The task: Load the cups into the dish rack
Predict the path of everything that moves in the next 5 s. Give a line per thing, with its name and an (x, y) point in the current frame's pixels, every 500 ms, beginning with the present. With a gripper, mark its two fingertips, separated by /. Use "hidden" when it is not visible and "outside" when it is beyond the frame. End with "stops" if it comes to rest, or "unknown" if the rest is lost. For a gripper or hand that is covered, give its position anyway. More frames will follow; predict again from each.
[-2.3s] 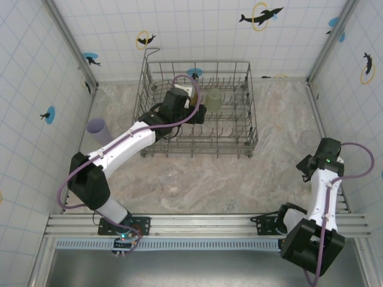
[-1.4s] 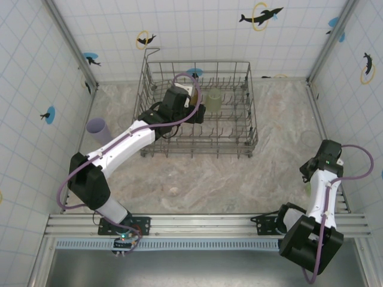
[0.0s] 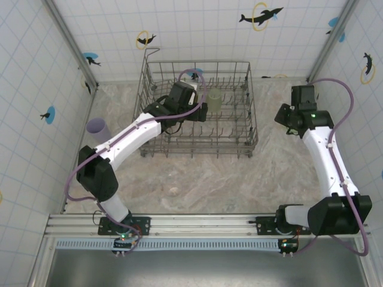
translucent green cup: (299, 125) (279, 114) (260, 103) (241, 92) (232, 95) (224, 95) (216, 96) (215, 96) (214, 93) (214, 86) (218, 81)
left gripper: (205, 111)/(189, 109) (207, 103)/(192, 106) (208, 96)/(195, 102) (210, 89)/(198, 99) (212, 83)/(206, 98) (212, 82)/(206, 98) (211, 83)/(204, 101) (210, 84)/(203, 101) (210, 82)/(203, 97) (211, 74)/(203, 89) (215, 70)/(206, 83)
right gripper: (289, 122)/(292, 124) (274, 112)/(276, 114) (258, 101)/(261, 105) (243, 91)/(245, 95) (234, 94)/(237, 98) (228, 93)/(231, 97) (222, 94)/(224, 98) (219, 93)/(222, 97) (220, 93)/(224, 98) (233, 95)/(239, 104) (253, 103)/(258, 115)

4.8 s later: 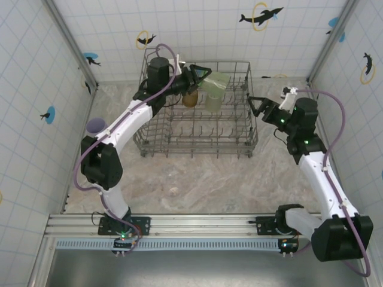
translucent green cup: (214, 83) (222, 80) (230, 85) (235, 94) (236, 96) (236, 98) stops
left gripper: (211, 71)/(202, 85) (221, 68)/(212, 80) (231, 74)/(222, 84) (239, 85)/(229, 91) (241, 88)/(229, 90) (241, 92)/(229, 91) (243, 92)/(228, 90) (246, 84)/(230, 83) (250, 76)/(231, 76) (244, 76)/(223, 77) (222, 86)/(201, 87)
right gripper: (248, 98)/(254, 109) (262, 110)/(264, 124) (271, 121)/(270, 135) (275, 128)/(272, 143) (275, 127)/(271, 142) (274, 125)/(270, 141) (273, 126)/(269, 141) (271, 127)/(269, 142) (269, 127)/(268, 143) (267, 129)/(267, 144) (264, 132)/(265, 146)

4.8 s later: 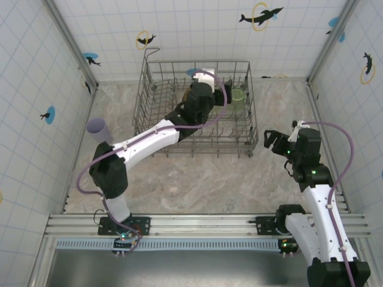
left gripper: (231, 83)/(211, 84) (208, 91)/(187, 92) (172, 99)/(152, 102) (140, 105)/(121, 110) (121, 108)/(102, 114) (109, 116)/(90, 122) (110, 120)/(93, 126) (106, 121)/(93, 126) (103, 124)/(99, 126) (102, 123)/(98, 125) (100, 121)/(97, 122)
right gripper: (265, 132)/(266, 146) (263, 132)/(264, 146) (254, 134)/(257, 148) (246, 136)/(250, 150) (245, 133)/(249, 147) (248, 130)/(250, 145) stops

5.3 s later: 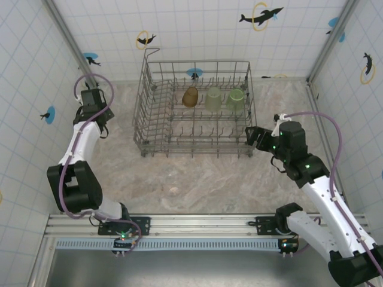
purple cup: hidden hidden (108, 91) (124, 87) (141, 84) (157, 85) (168, 94) (174, 101) stops
left gripper: (98, 116)/(95, 118) (98, 100)/(95, 102) (110, 88)/(108, 93) (124, 87)/(122, 91) (138, 85)/(136, 89) (153, 86)/(151, 90) (161, 95)/(159, 99) (168, 102)/(166, 105) (167, 101)/(165, 105) (168, 102)/(166, 105) (170, 103)/(165, 108)
right gripper: (245, 128)/(249, 143) (243, 127)/(247, 143) (235, 128)/(241, 142) (224, 125)/(231, 138) (213, 121)/(221, 135) (205, 117)/(213, 131) (191, 106)/(200, 120) (182, 96)/(191, 111) (177, 91)/(186, 105) (180, 87)/(188, 102) (180, 89)/(187, 103)

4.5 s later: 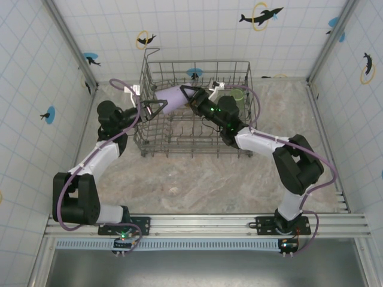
purple cup: (174, 99) (174, 101) (179, 101) (182, 97) (180, 101) (178, 104) (179, 109) (179, 114) (179, 118) stops
left gripper: (168, 102)/(166, 105) (170, 103)/(165, 108) (164, 99)/(160, 106) (160, 97)/(155, 104) (159, 95)/(154, 103) (160, 94)/(155, 103) (160, 94)/(156, 103) (160, 94)/(156, 103) (160, 94)/(156, 102) (165, 89)/(159, 98) (170, 87)/(164, 96)
right gripper: (180, 87)/(188, 102) (180, 89)/(187, 103) (182, 89)/(189, 103) (181, 86)/(187, 99) (174, 92)/(185, 98) (170, 97)/(183, 98) (171, 103)/(184, 104) (171, 109)/(184, 109) (170, 102)/(190, 103) (184, 103)/(204, 105) (204, 121)/(222, 123)

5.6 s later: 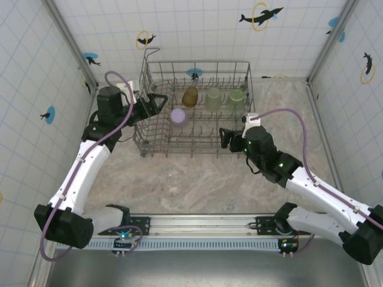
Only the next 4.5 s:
clear plastic cup: (172, 184) (172, 184) (172, 184) (172, 184) (172, 184) (172, 184) (173, 183) (179, 174) (188, 159) (197, 144)
left gripper: (168, 97)/(162, 106) (169, 118)/(163, 124) (169, 144)/(162, 146) (172, 164)/(166, 164) (173, 174)/(167, 170) (173, 181)/(169, 174) (171, 182)/(169, 177) (174, 171)/(173, 168) (183, 156)/(182, 152) (191, 141)/(190, 136)
right gripper: (221, 133)/(236, 138) (221, 142)/(237, 146) (219, 141)/(236, 145) (220, 140)/(237, 144) (221, 139)/(238, 143) (222, 138)/(240, 142) (223, 138)/(241, 142) (225, 138)/(242, 143) (227, 139)/(244, 143) (228, 139)/(245, 144)

